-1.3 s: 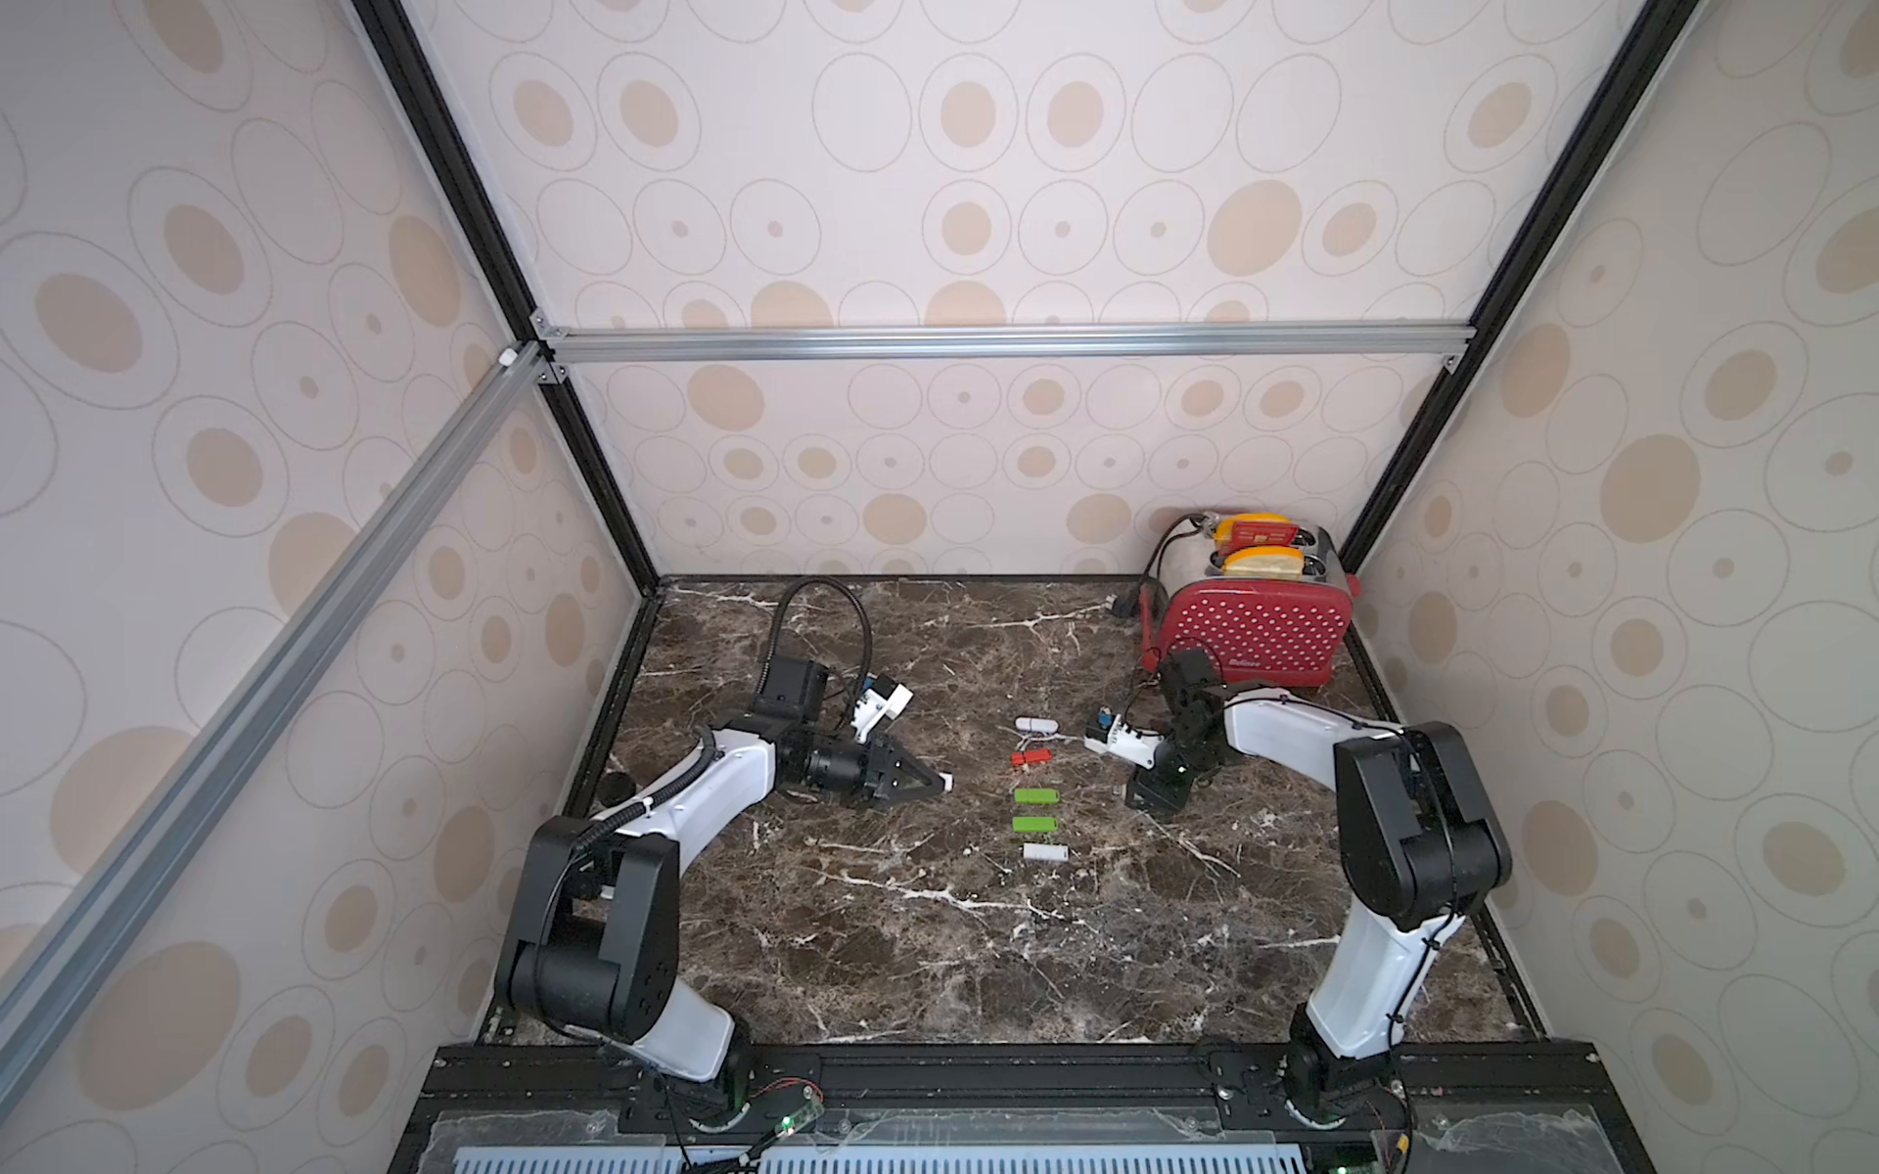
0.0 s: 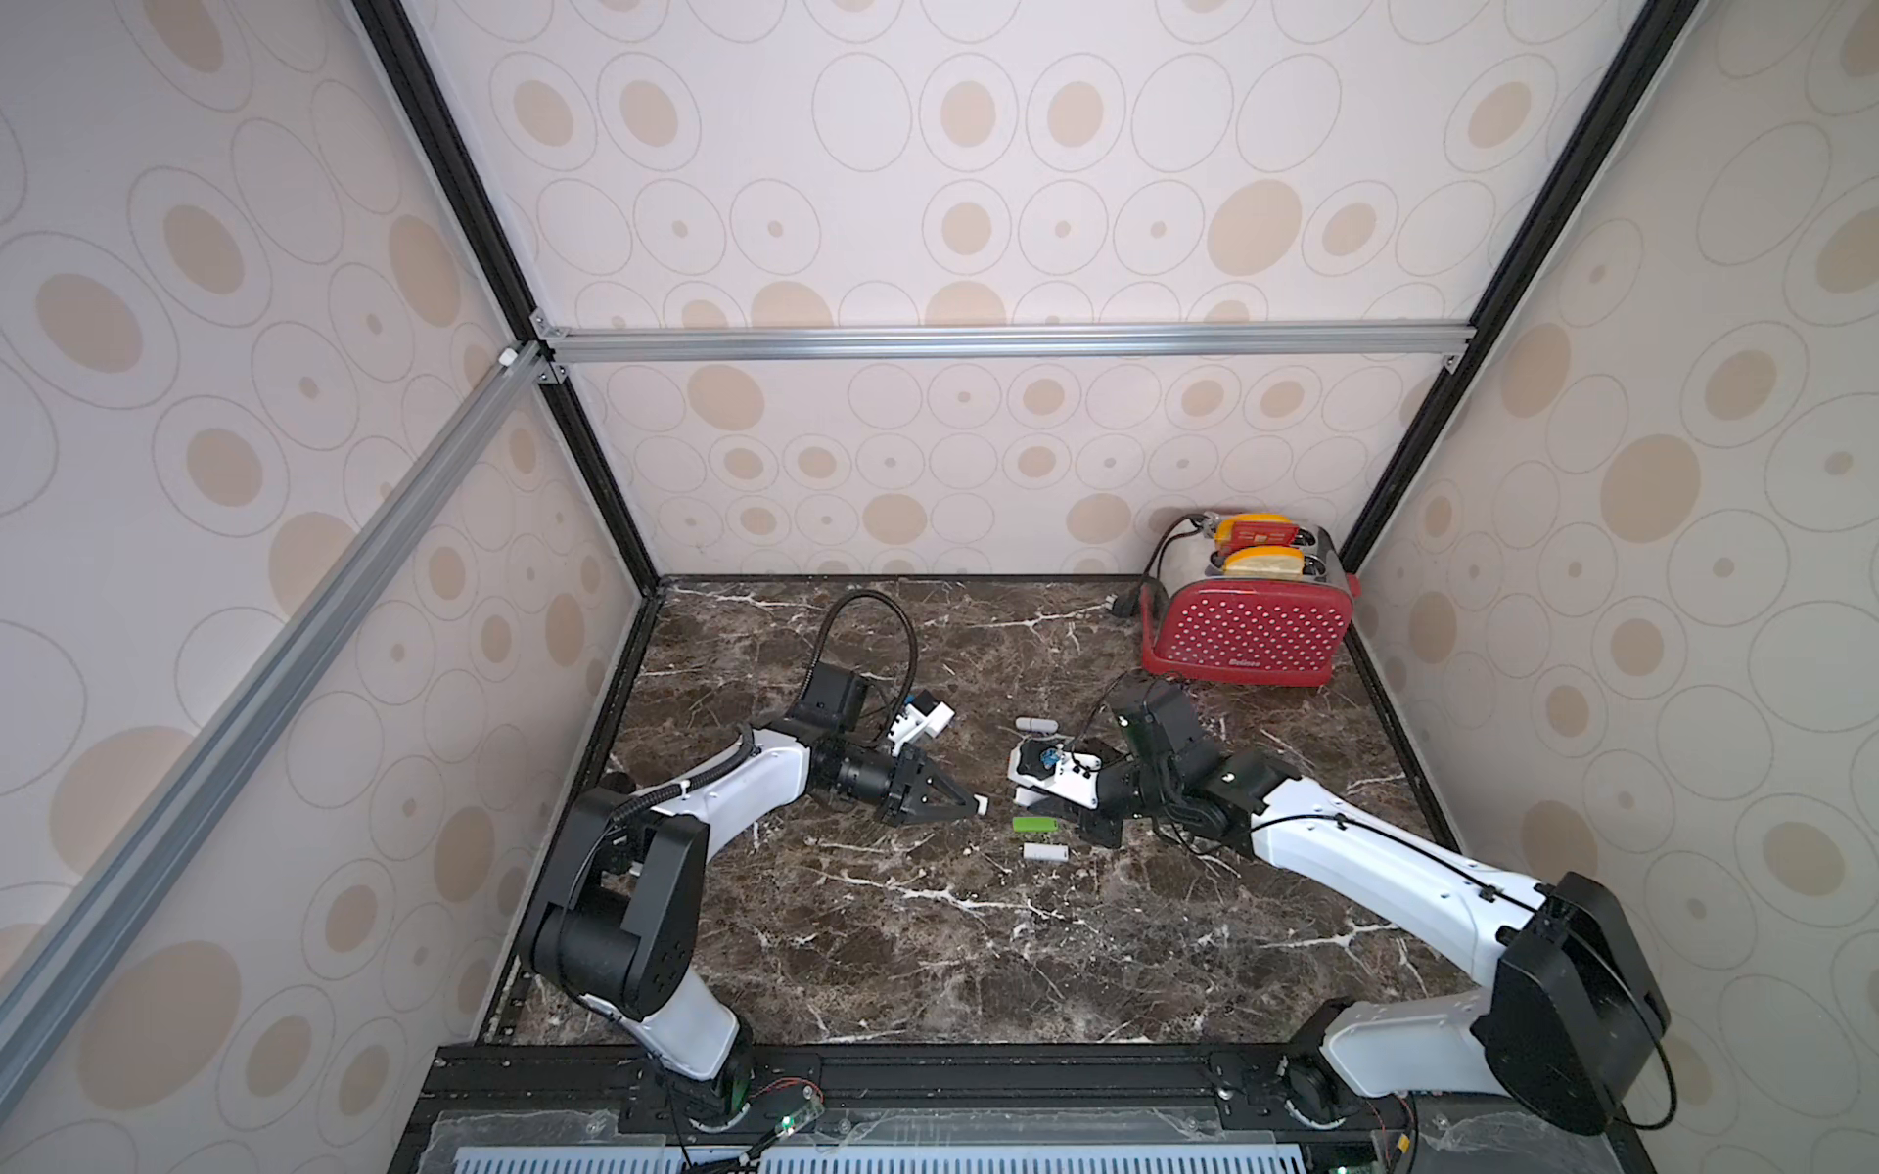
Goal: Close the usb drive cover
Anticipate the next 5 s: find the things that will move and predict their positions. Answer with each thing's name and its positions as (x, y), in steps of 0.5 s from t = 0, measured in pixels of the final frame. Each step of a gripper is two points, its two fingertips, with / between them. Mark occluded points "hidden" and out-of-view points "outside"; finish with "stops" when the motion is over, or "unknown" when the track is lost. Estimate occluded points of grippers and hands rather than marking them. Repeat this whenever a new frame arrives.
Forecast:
white usb drive: (972, 801) (975, 804) (978, 804) (979, 805) (986, 810) (989, 813) (989, 810) (1048, 895) stops
robot's left gripper: (971, 807)/(972, 806) (974, 805)/(975, 804) (974, 806)/(975, 805) (978, 812)/(978, 811) (977, 814)/(978, 813) (982, 814)/(983, 813) (974, 809)/(980, 803) (826, 746)/(875, 751) (789, 745)/(852, 758) (748, 744)/(816, 751) (730, 730)/(799, 731)
robot's right gripper: (1033, 807)/(1035, 796) (1015, 817)/(1017, 806) (1010, 819)/(1012, 808) (1006, 818)/(1009, 807) (1002, 823)/(1005, 813) (1004, 822)/(1007, 812) (1011, 821)/(1013, 810) (1058, 904)/(1058, 894) (1057, 903)/(1057, 892) (1058, 902)/(1063, 858) (1133, 789)/(1185, 746)

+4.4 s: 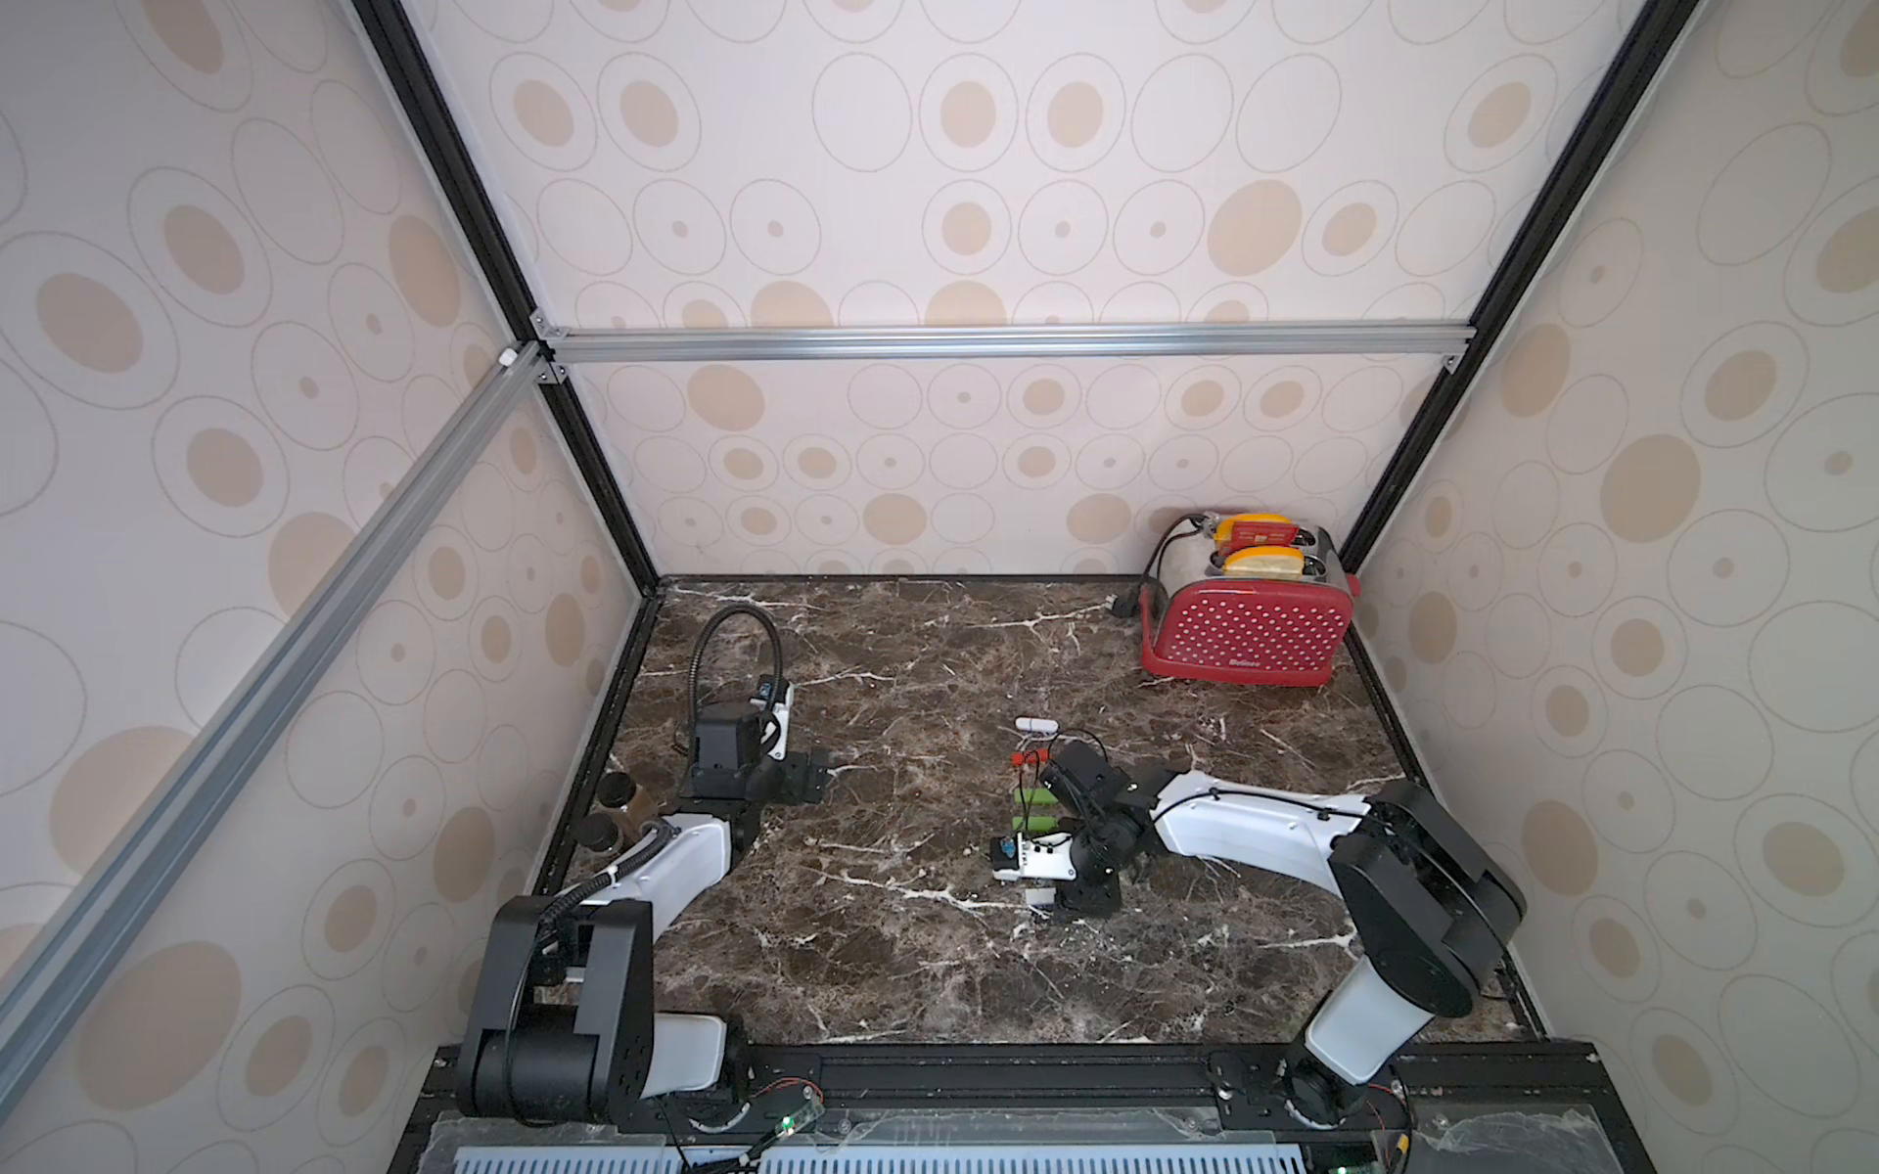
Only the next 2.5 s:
robot's left gripper: (756, 742)/(822, 750) (736, 732)/(804, 735) (714, 745)/(783, 739) stops
robot's right gripper: (1057, 915)/(1060, 873) (1110, 803)/(1153, 751) (1206, 750)/(1275, 736) (1220, 753)/(1287, 751) (1227, 738)/(1297, 739) (1227, 739)/(1297, 740)

